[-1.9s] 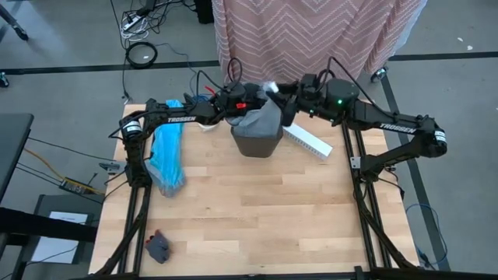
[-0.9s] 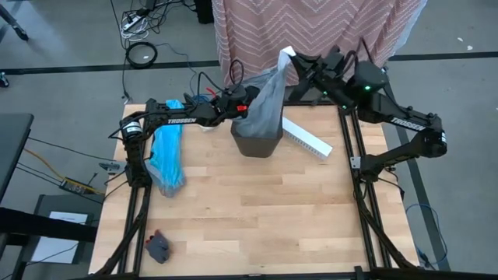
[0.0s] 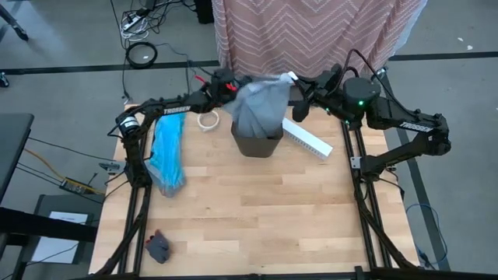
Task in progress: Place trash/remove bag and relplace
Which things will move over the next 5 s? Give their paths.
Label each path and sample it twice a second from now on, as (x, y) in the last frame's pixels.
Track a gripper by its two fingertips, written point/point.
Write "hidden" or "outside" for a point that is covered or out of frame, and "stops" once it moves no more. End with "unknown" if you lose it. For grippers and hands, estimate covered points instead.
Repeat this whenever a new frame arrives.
grey translucent trash bag: (259, 105) (256, 106) (250, 103) (251, 104) (249, 101) (244, 94) (243, 93) (246, 102) (249, 100) (251, 96) (253, 96)
dark grey trash bin: (257, 127) (253, 125) (246, 119) (244, 118) (242, 118) (239, 119) stops
robot's left gripper: (272, 107)/(272, 107) (264, 99)/(264, 99) (265, 85)/(265, 84) (263, 83)/(263, 83) (251, 106)/(251, 106) (232, 71)/(232, 71) (215, 70)/(215, 70) (203, 108)/(203, 108) (193, 125)/(192, 125) (199, 102)/(199, 102) (220, 83)/(220, 83)
robot's right gripper: (292, 77)/(292, 77) (291, 85)/(291, 85) (284, 104)/(284, 104) (297, 100)/(297, 100) (308, 91)/(308, 91) (310, 91)/(310, 91) (309, 91)/(309, 91) (309, 85)/(309, 85) (316, 68)/(316, 68) (310, 74)/(310, 74) (299, 72)/(299, 72)

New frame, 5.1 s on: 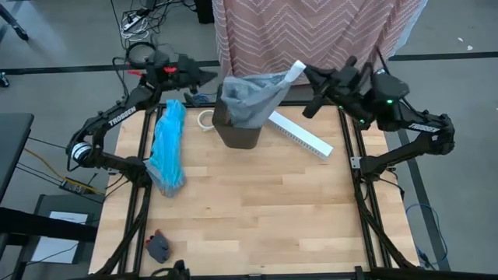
grey translucent trash bag: (254, 96) (254, 100) (254, 103) (254, 107) (255, 109) (256, 111) (254, 111) (252, 100) (253, 104) (250, 104) (248, 106)
robot's left gripper: (219, 76)/(219, 75) (219, 63)/(219, 62) (223, 62)/(222, 61) (225, 78)/(224, 78) (229, 89)/(227, 91) (240, 102)/(237, 104) (232, 104)/(232, 104) (222, 79)/(221, 79) (241, 91)/(241, 91) (243, 101)/(243, 101) (243, 103)/(243, 103)
robot's right gripper: (302, 67)/(302, 67) (297, 83)/(297, 83) (299, 100)/(299, 100) (301, 114)/(301, 114) (303, 120)/(303, 120) (303, 121)/(303, 121) (304, 116)/(304, 116) (289, 121)/(289, 121) (267, 112)/(267, 112) (275, 105)/(275, 105) (276, 101)/(276, 101)

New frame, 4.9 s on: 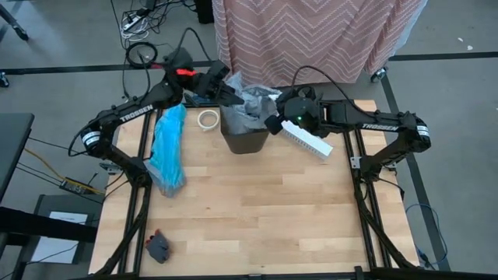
grey translucent trash bag: (248, 105) (249, 108) (249, 109) (246, 113) (243, 116) (239, 117) (236, 119) stops
robot's left gripper: (243, 102)/(243, 102) (245, 105)/(245, 105) (237, 111)/(237, 111) (231, 123)/(232, 123) (235, 158)/(235, 159) (206, 155)/(207, 156) (205, 146)/(206, 147) (197, 131)/(202, 136) (210, 121)/(214, 126) (196, 112)/(201, 118) (203, 123)/(207, 128)
robot's right gripper: (276, 101)/(276, 101) (274, 102)/(274, 102) (275, 100)/(275, 100) (274, 101)/(274, 101) (271, 104)/(271, 104) (269, 107)/(269, 107) (268, 109)/(268, 109) (266, 111)/(266, 111) (261, 115)/(261, 115) (258, 115)/(258, 115) (257, 114)/(257, 114)

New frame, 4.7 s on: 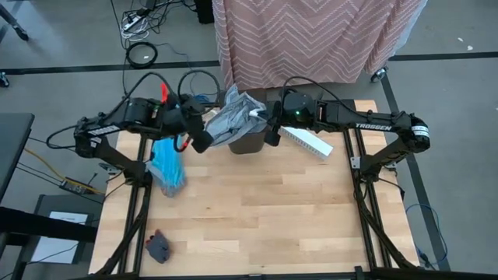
robot's left gripper: (200, 116)/(205, 121) (203, 121)/(207, 126) (205, 122)/(209, 127) (201, 124)/(203, 126) (204, 120)/(204, 120) (202, 120)/(205, 124) (201, 116)/(206, 121) (201, 115)/(206, 120) (205, 122)/(209, 128) (208, 124)/(208, 124) (212, 97)/(212, 97)

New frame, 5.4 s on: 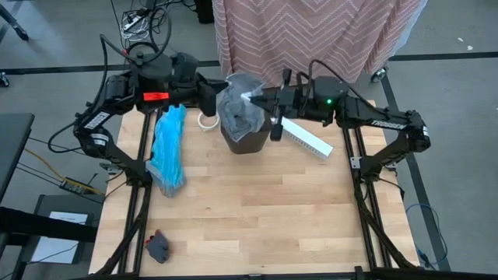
robot's left gripper: (227, 84)/(227, 84) (251, 86)/(251, 86) (223, 73)/(223, 73) (234, 87)/(234, 87) (252, 90)/(252, 90) (238, 81)/(238, 81) (222, 87)/(222, 87) (243, 102)/(243, 102) (242, 97)/(242, 97) (244, 102)/(244, 102) (240, 108)/(240, 108)
robot's right gripper: (248, 100)/(248, 100) (230, 89)/(230, 89) (237, 90)/(237, 90) (239, 85)/(239, 85) (238, 85)/(238, 85) (236, 96)/(236, 96) (237, 92)/(237, 92) (240, 85)/(240, 85) (234, 97)/(235, 95) (238, 89)/(241, 83) (242, 98)/(244, 93)

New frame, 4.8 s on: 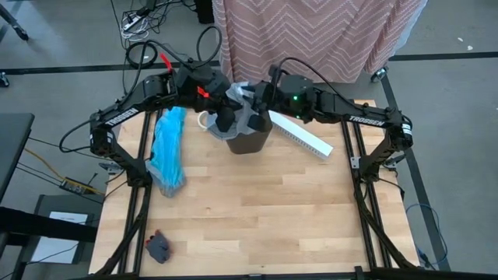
grey translucent trash bag: (233, 111) (232, 104) (231, 96) (236, 103) (241, 109) (242, 109) (239, 107) (236, 105) (235, 106) (241, 106) (237, 101)
robot's left gripper: (241, 107)/(241, 107) (243, 112)/(243, 112) (212, 69)/(212, 69) (228, 80)/(228, 80) (243, 90)/(243, 90) (240, 77)/(240, 77) (218, 71)/(218, 71) (233, 73)/(233, 73) (244, 83)/(244, 83) (252, 76)/(252, 76) (241, 59)/(241, 59)
robot's right gripper: (240, 93)/(242, 88) (247, 86)/(247, 85) (247, 81)/(247, 81) (231, 86)/(231, 86) (230, 77)/(230, 77) (225, 103)/(225, 103) (236, 82)/(236, 82) (234, 83)/(234, 83) (234, 82)/(234, 82) (228, 91)/(228, 91) (223, 100)/(223, 100)

